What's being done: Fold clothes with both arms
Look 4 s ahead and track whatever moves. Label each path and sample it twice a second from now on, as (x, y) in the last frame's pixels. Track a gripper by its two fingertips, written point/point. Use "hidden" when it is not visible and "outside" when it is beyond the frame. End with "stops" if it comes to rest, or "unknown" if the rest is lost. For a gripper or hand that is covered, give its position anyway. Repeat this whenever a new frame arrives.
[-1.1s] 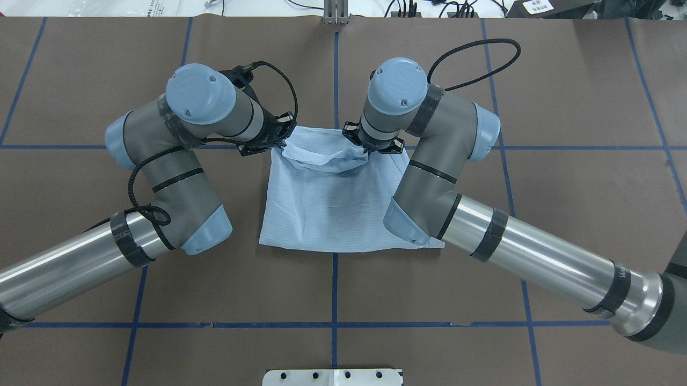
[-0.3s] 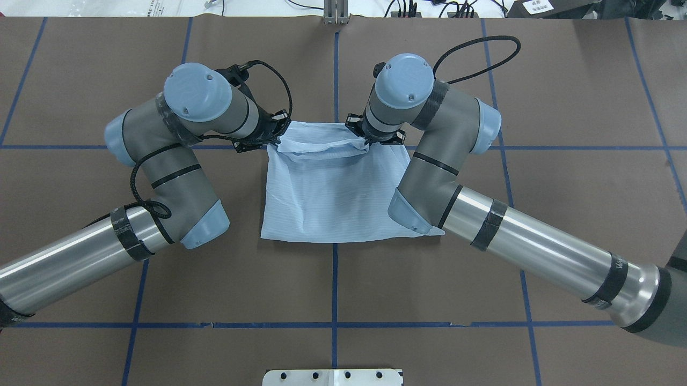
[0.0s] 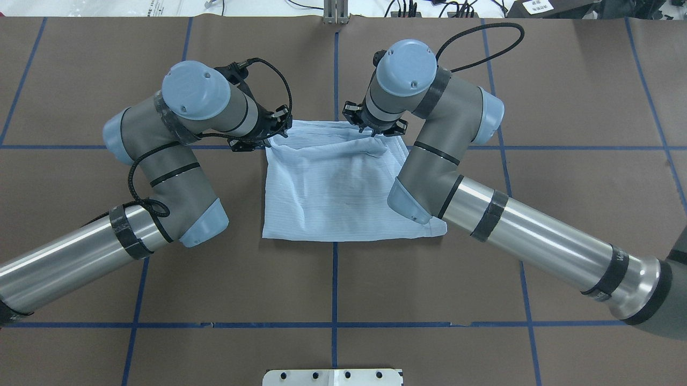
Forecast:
robot's left gripper: (270, 141)/(282, 134) (213, 121)/(249, 107) (88, 112)/(129, 113) outside outside outside outside outside outside
robot's right gripper: (364, 130)/(372, 133) (392, 94)/(428, 104) (530, 95)/(570, 91) (668, 144)/outside outside outside outside outside outside

